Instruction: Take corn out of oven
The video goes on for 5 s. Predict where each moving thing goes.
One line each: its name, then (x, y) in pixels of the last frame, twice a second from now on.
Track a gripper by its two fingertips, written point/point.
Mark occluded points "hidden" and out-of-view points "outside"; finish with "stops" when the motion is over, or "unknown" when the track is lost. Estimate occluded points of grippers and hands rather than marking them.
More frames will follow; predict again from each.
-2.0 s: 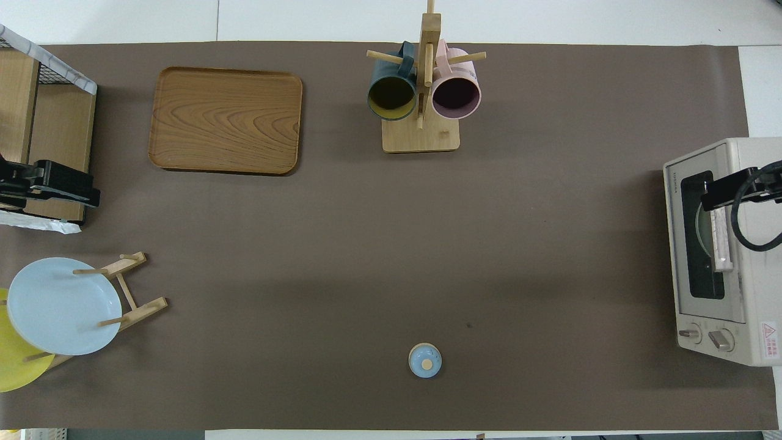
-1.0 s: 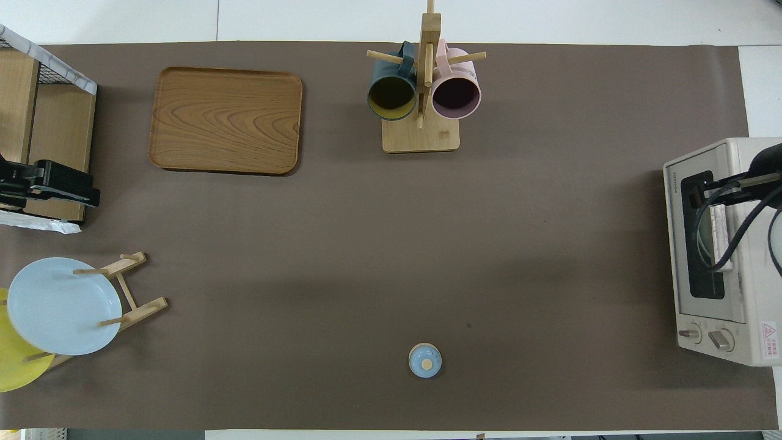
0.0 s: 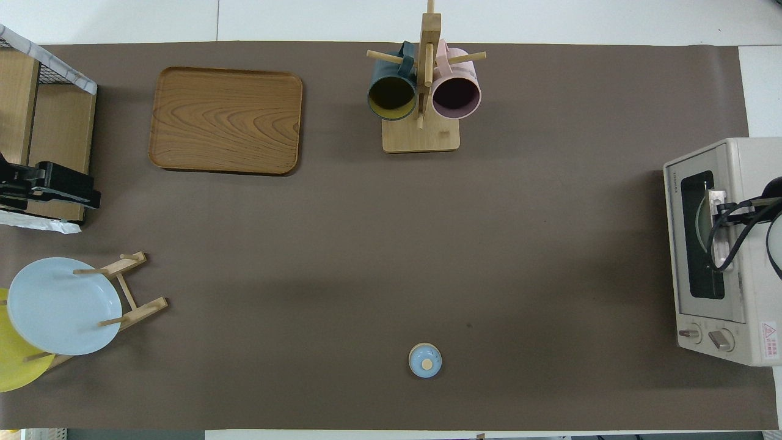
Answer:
toaster oven door: (705, 232) (702, 232) (664, 234) (641, 238) (633, 240) stops
robot's right gripper: (722, 219)/(722, 219) (717, 219)/(717, 219) (647, 218)/(646, 218) (599, 215)/(598, 215) (583, 211)/(582, 211) (622, 209)/(609, 210) (646, 231)/(631, 231) (653, 233)/(635, 235) (662, 232)/(639, 234) (666, 232)/(648, 234) (661, 233)/(642, 235)

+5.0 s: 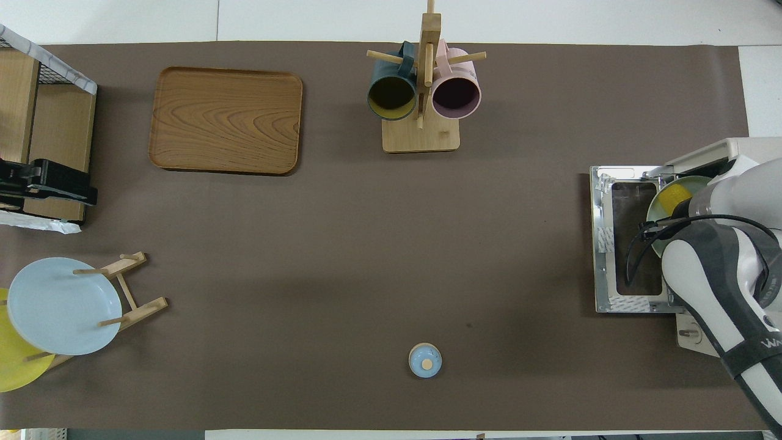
toaster oven door: (633, 240) (633, 240) (633, 240) (633, 240) (633, 240) (633, 240) (633, 240) (633, 240) (633, 240) (633, 240) (667, 234)
light green plate: (692, 221) (693, 221) (641, 202) (518, 209) (423, 230) (402, 239) stops
yellow corn cob: (682, 225) (684, 225) (638, 202) (532, 212) (440, 233) (411, 241) stops
robot's left gripper: (88, 196)/(19, 199) (88, 196)/(19, 199) (88, 195)/(19, 198) (88, 195)/(19, 197) (88, 193)/(19, 196) (94, 193)/(26, 196) (111, 193)/(44, 194) (251, 214)/(195, 205) (393, 237)/(344, 227) (427, 238)/(385, 232) (423, 233)/(389, 229)
robot's right gripper: (661, 233)/(642, 236) (653, 234)/(651, 234) (602, 216)/(601, 216) (462, 216)/(461, 216) (373, 236)/(372, 236) (369, 234)/(358, 233) (450, 204)/(449, 204) (531, 217)/(531, 217) (578, 227)/(577, 227) (587, 228)/(586, 228) (652, 227)/(652, 227)

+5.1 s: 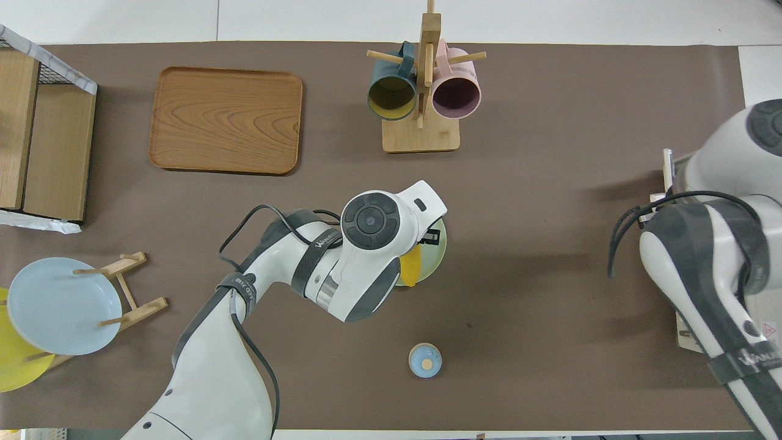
toaster oven door: (672, 233) (705, 232) stops
yellow corn cob: (412, 242) (411, 241) (319, 188) (231, 135) (224, 113) stops
robot's left gripper: (421, 233)/(391, 230) (417, 228)/(393, 227) (329, 160)/(302, 163) (238, 118)/(213, 120) (231, 105)/(208, 108) (235, 104)/(212, 106) (233, 100)/(191, 101) (184, 98)/(132, 100) (92, 149)/(22, 150) (76, 215)/(3, 218) (108, 197)/(37, 197)
robot's right gripper: (665, 226)/(664, 226) (728, 233)/(727, 233) (729, 218)/(720, 220) (682, 221)/(681, 221) (693, 223)/(668, 228) (727, 218)/(666, 227) (737, 209)/(674, 218) (741, 205)/(678, 215) stops

